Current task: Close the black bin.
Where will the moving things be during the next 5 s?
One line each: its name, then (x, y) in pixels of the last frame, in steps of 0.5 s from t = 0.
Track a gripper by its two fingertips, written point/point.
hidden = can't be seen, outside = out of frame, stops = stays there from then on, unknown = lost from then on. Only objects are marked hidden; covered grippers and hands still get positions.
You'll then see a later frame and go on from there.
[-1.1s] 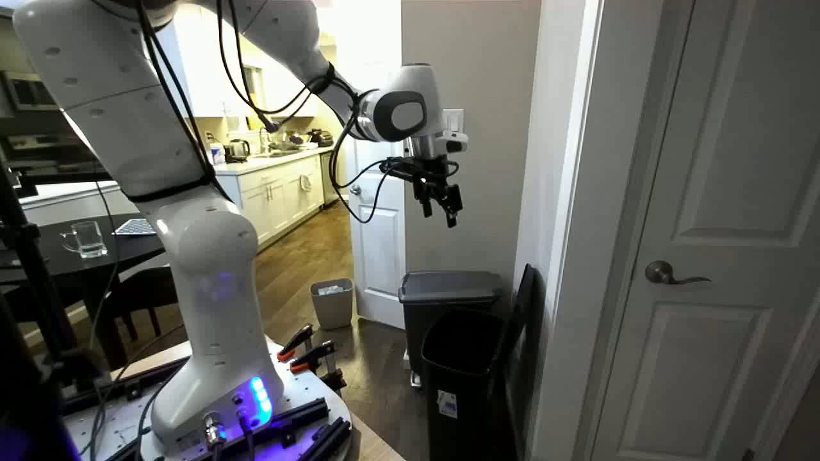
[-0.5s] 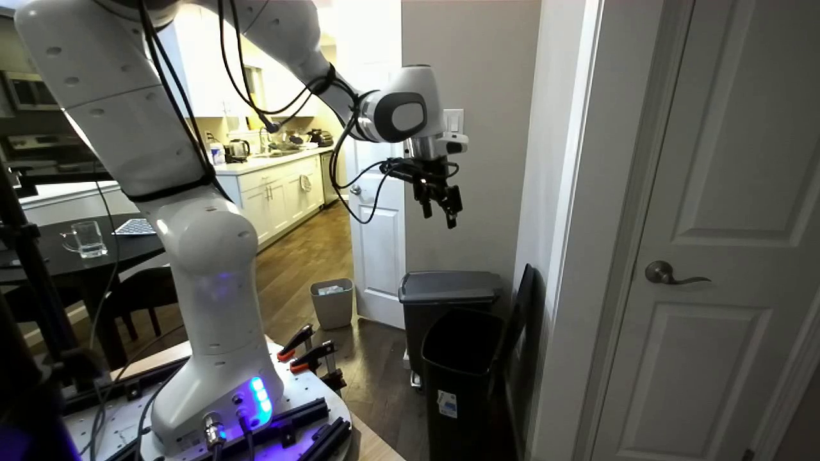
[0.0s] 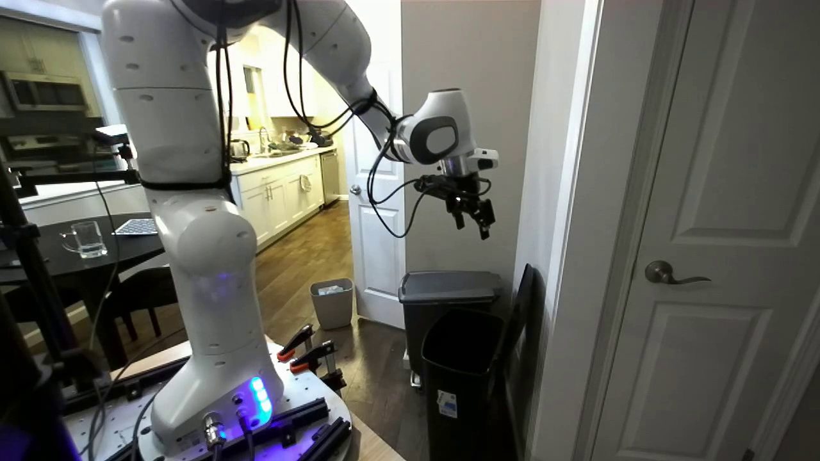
black bin lid: (515, 321) (515, 321) (515, 321) (515, 321) (515, 321) (515, 321) (515, 322) (516, 322) (512, 321) (499, 320) (458, 334)
gripper: (483, 238)/(461, 229) (514, 255)/(491, 247) (522, 266)/(497, 258) (522, 265)/(498, 258) (522, 265)/(498, 257) (521, 273)/(498, 263) (525, 286)/(501, 276) (529, 288)/(505, 278) (514, 283)/(493, 269) (501, 287)/(484, 269) (480, 301)/(468, 279)

